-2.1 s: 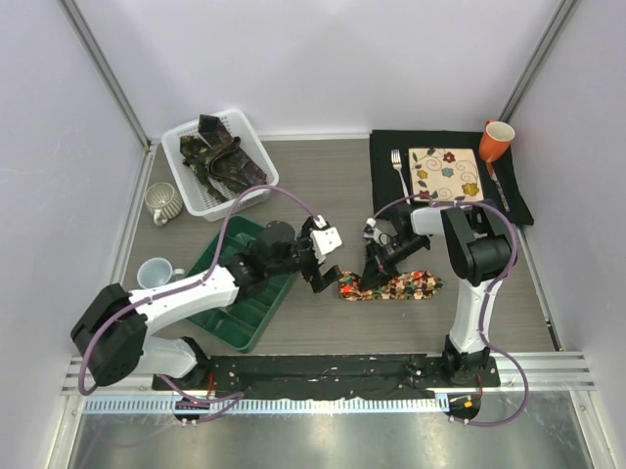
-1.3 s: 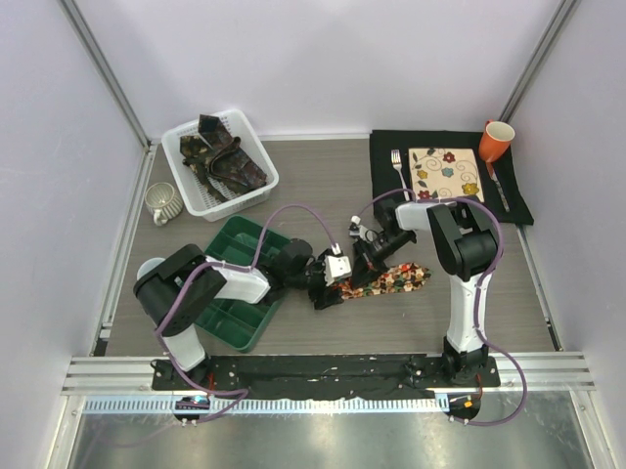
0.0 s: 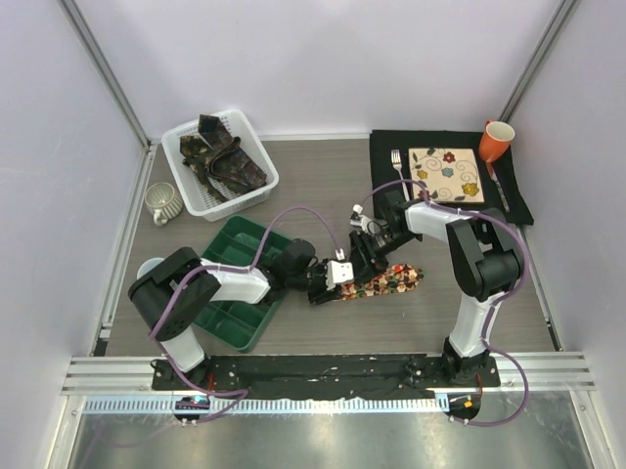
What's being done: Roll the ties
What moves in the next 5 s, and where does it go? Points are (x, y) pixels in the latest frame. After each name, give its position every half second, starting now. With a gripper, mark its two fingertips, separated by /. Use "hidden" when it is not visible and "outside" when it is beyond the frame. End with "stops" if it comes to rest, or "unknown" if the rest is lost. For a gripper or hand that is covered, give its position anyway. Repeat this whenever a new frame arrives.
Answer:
robot's left gripper: (339, 284)/(340, 296) (338, 281)/(340, 299) (338, 279)/(343, 305) (350, 283)/(352, 293) (345, 283)/(347, 292) (345, 283)/(347, 293) (346, 273)/(351, 295) (356, 268)/(361, 290) (358, 277)/(360, 288) (349, 278)/(351, 290) (349, 276)/(351, 293)
robot's right gripper: (345, 281)/(354, 284) (346, 287)/(346, 287) (355, 290)/(355, 290) (355, 288)/(356, 289) (352, 272)/(359, 276) (350, 284)/(351, 284) (358, 283)/(358, 283) (366, 284)/(367, 284) (368, 284)/(369, 285) (358, 271)/(369, 275) (356, 281)/(358, 282)

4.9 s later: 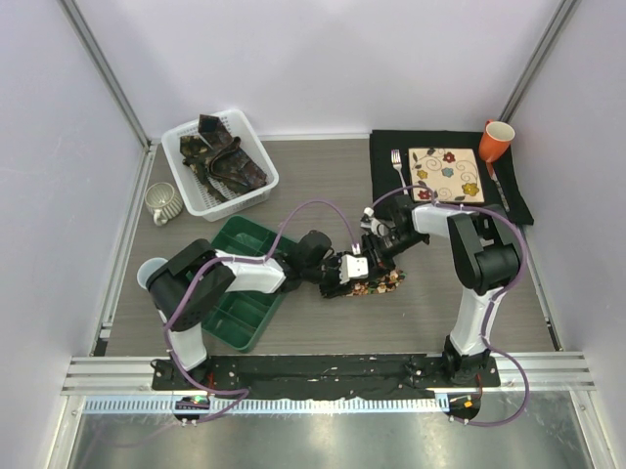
colorful floral tie: (374, 282) (376, 282) (379, 280) (379, 280) (377, 280) (373, 280) (370, 280) (368, 279) (367, 274) (370, 250) (383, 217)
robot's left gripper: (349, 277)/(351, 292) (351, 273)/(354, 296) (363, 274)/(365, 291) (362, 277)/(364, 288) (362, 277)/(363, 288) (362, 277)/(363, 288) (362, 277)/(363, 288) (355, 269)/(359, 297) (352, 259)/(357, 291) (352, 239)/(360, 273) (328, 159)/(351, 178)
robot's right gripper: (356, 281)/(359, 282) (369, 284)/(369, 284) (372, 285)/(373, 285) (386, 270)/(398, 274) (381, 270)/(397, 276) (370, 272)/(381, 278) (366, 277)/(374, 281) (372, 278)/(373, 278) (372, 275)/(373, 275) (374, 253)/(375, 254) (390, 221)/(390, 221)

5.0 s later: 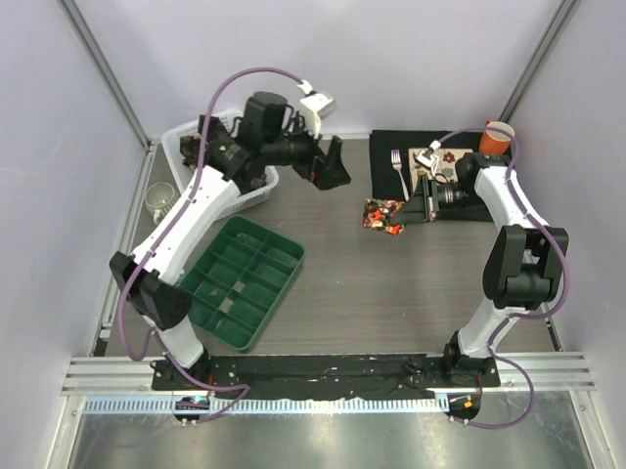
colorful floral tie: (383, 216) (366, 238) (368, 238) (368, 237) (369, 237) (370, 236) (357, 231) (307, 216) (257, 233) (249, 241) (237, 245)
robot's left gripper: (328, 159)/(351, 178) (333, 230)/(345, 220) (355, 237)/(361, 227) (365, 248)/(373, 236) (370, 245)/(375, 235) (370, 243)/(374, 236) (358, 240)/(363, 235) (295, 216)/(303, 226) (246, 232)/(256, 243) (242, 241)/(254, 245) (229, 246)/(242, 248)
robot's right gripper: (390, 221)/(390, 221) (375, 242)/(374, 242) (375, 241)/(375, 242) (375, 240)/(375, 241) (376, 240)/(376, 241) (377, 240)/(377, 242) (385, 229)/(391, 234) (404, 196)/(428, 182) (398, 218)/(419, 214) (397, 225)/(419, 222) (399, 226)/(421, 222)

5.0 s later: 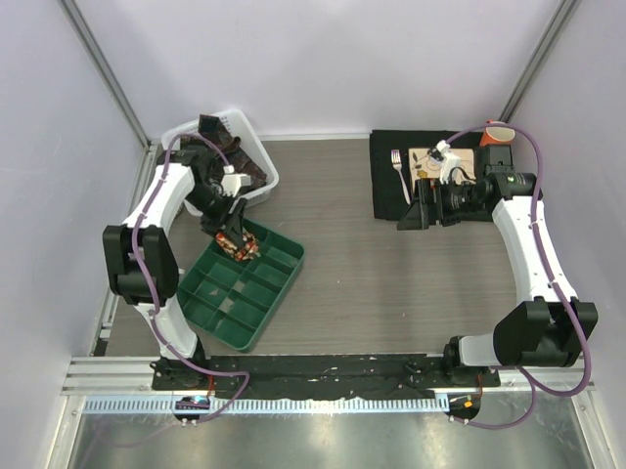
robot's left gripper: (230, 244)/(242, 246) (223, 256)/(237, 257) (224, 253)/(238, 255) (229, 255)/(244, 258) (235, 260)/(249, 264) (234, 259)/(251, 264) (229, 250)/(252, 257) (226, 238)/(243, 244) (231, 253)/(242, 258) (223, 231)/(249, 242) (209, 194)/(243, 205)
robot's right gripper: (399, 226)/(421, 222) (399, 225)/(421, 222) (399, 226)/(421, 222) (399, 226)/(421, 223) (399, 226)/(421, 223) (399, 227)/(422, 224) (399, 227)/(422, 224) (399, 227)/(421, 224) (399, 227)/(421, 225) (400, 229)/(422, 225) (408, 223)/(434, 218)

